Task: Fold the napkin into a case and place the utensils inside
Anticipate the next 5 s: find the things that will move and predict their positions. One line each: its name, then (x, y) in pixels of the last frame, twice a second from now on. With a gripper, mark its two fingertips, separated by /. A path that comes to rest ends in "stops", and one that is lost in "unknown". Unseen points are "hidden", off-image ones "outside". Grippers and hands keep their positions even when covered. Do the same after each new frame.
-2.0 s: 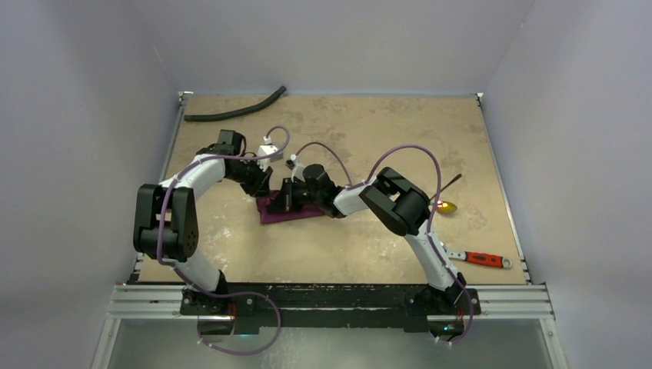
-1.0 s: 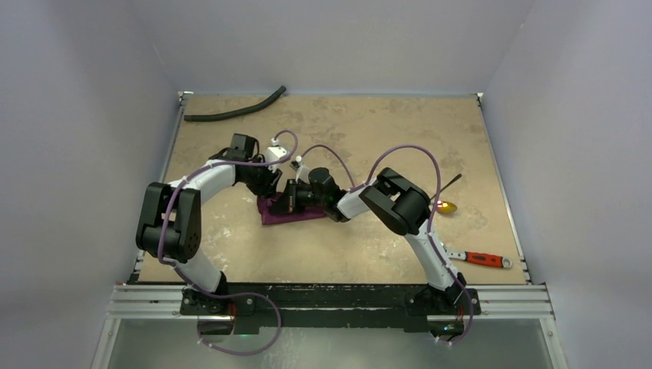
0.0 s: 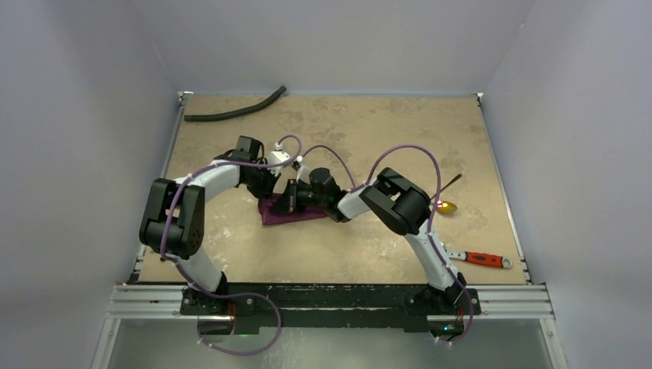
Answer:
robot's left gripper: (271, 196)/(272, 197) (270, 194)/(271, 195) (273, 203)/(274, 203) (272, 208)/(272, 209) (273, 208)/(274, 209) (273, 208)/(274, 209) (267, 197)/(272, 206) (263, 172)/(266, 200) (269, 189)/(261, 219) (274, 204)/(259, 231) (279, 203)/(267, 228)

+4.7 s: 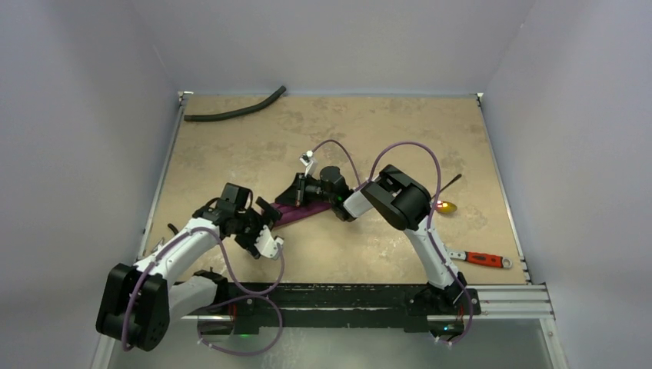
purple napkin: (303, 210) (303, 210) (303, 208) (306, 203) (305, 201) (305, 201) (301, 209) (298, 217) (296, 226) (300, 234) (298, 224)
robot's left gripper: (275, 210)/(261, 236) (280, 203)/(271, 223) (278, 214)/(277, 216) (276, 213)/(275, 215) (271, 216)/(271, 218) (271, 215)/(270, 217) (271, 207)/(271, 209) (273, 182)/(273, 184) (273, 207)/(273, 209) (277, 214)/(276, 215) (273, 206)/(273, 207)
robot's right gripper: (276, 201)/(276, 201) (276, 201)/(276, 201) (276, 201)/(276, 201) (311, 167)/(315, 165) (329, 171)/(347, 149) (320, 223)/(321, 196) (309, 205)/(308, 188) (300, 201)/(300, 201) (310, 236)/(310, 236) (313, 241)/(312, 240) (318, 224)/(321, 205)

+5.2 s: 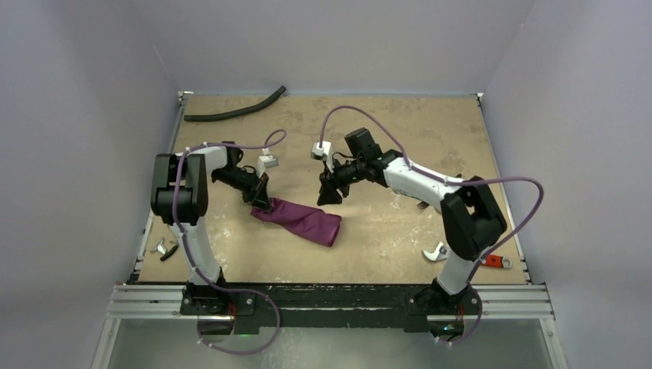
robot's left gripper: (272, 209)/(272, 209) (271, 208)/(271, 209) (270, 208)/(271, 210) (247, 183)/(259, 194) (269, 180)/(276, 193) (262, 211)/(264, 217) (258, 207)/(261, 219) (249, 167)/(262, 191) (218, 123)/(242, 141) (211, 103)/(236, 119) (216, 113)/(239, 127)
robot's right gripper: (317, 203)/(319, 195) (284, 211)/(284, 211) (284, 218)/(284, 218) (283, 218)/(283, 218) (283, 220)/(283, 220) (283, 220)/(283, 220) (299, 188)/(301, 187) (345, 157)/(366, 156) (408, 172)/(415, 175) (420, 150)/(443, 166) (415, 197)/(434, 217)

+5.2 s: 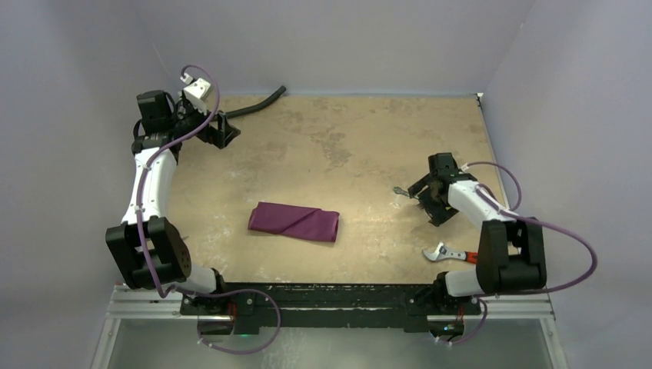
iridescent gold spoon: (427, 201) (428, 199) (422, 198) (385, 184) (348, 167) (322, 155) (316, 154) (317, 170) (314, 184) (315, 184) (316, 175)
black fork: hidden (440, 192) (432, 186) (394, 177) (385, 177) stops
robot's left gripper: (216, 115)/(239, 130) (215, 120)/(238, 136) (213, 118)/(237, 135) (213, 118)/(236, 134) (278, 137)/(290, 159) (303, 170)/(314, 187) (300, 177)/(301, 177) (289, 189)/(289, 190) (286, 202)/(286, 203) (284, 201)/(284, 201) (284, 194)/(285, 201)
robot's right gripper: (414, 198)/(430, 219) (428, 193)/(436, 207) (423, 195)/(424, 195) (382, 183)/(382, 183) (357, 158)/(357, 158) (325, 151)/(325, 151) (315, 149)/(318, 151) (342, 156)/(358, 147) (336, 175)/(343, 165) (337, 175)/(338, 173) (344, 165)/(344, 165)

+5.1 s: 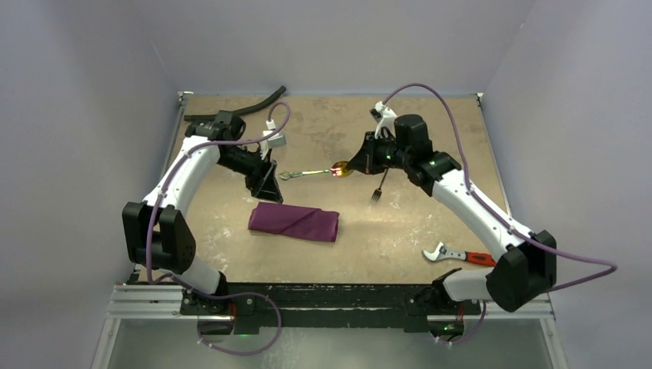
purple napkin: (294, 222) (294, 222) (294, 222) (296, 220) (299, 214) (303, 209) (300, 197) (298, 200) stops
iridescent gold spoon: (317, 172) (343, 208) (336, 224) (331, 226) (326, 219) (321, 212) (311, 206) (313, 205) (311, 205) (307, 206) (303, 200)
robot's left gripper: (280, 188)/(283, 200) (257, 193)/(265, 201) (255, 206)/(261, 211) (254, 212)/(259, 216) (257, 214)/(259, 217) (268, 213)/(270, 215) (268, 213)/(270, 215) (263, 209)/(265, 211) (261, 205)/(263, 207) (261, 201)/(263, 203) (258, 210)/(259, 212)
robot's right gripper: (349, 165)/(349, 165) (373, 200)/(373, 200) (368, 221)/(368, 221) (358, 218)/(358, 218) (350, 218)/(350, 218) (344, 207)/(344, 207) (334, 202)/(334, 202) (340, 198)/(340, 198) (337, 197)/(337, 197) (331, 199)/(331, 199) (324, 191)/(324, 191)

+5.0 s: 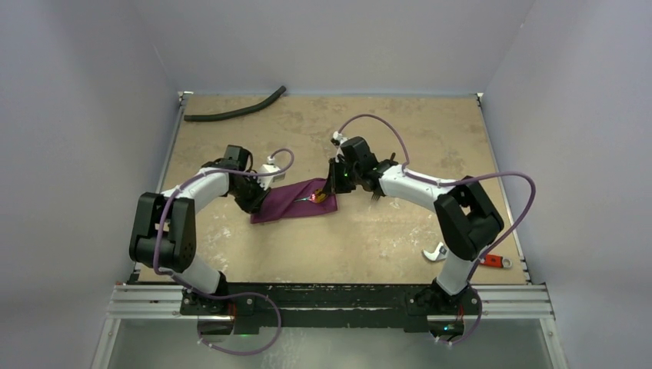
black fork: (384, 177) (384, 177) (384, 177) (384, 177) (384, 177) (384, 177) (384, 177) (384, 177) (383, 176) (373, 168) (359, 158)
robot's left gripper: (258, 210)/(259, 212) (256, 210)/(258, 212) (256, 210)/(257, 212) (248, 203)/(255, 212) (241, 193)/(249, 203) (240, 174)/(249, 186) (262, 180)/(269, 192) (259, 174)/(269, 189) (234, 131)/(255, 152) (237, 129)/(259, 152) (269, 130)/(277, 161)
robot's right gripper: (324, 191)/(324, 191) (319, 192)/(319, 192) (320, 193)/(323, 192) (319, 175)/(324, 174) (303, 178)/(303, 178) (306, 187)/(306, 187) (306, 184)/(308, 184) (359, 166)/(376, 172) (376, 181)/(386, 184) (378, 179)/(378, 179) (345, 165)/(345, 165)

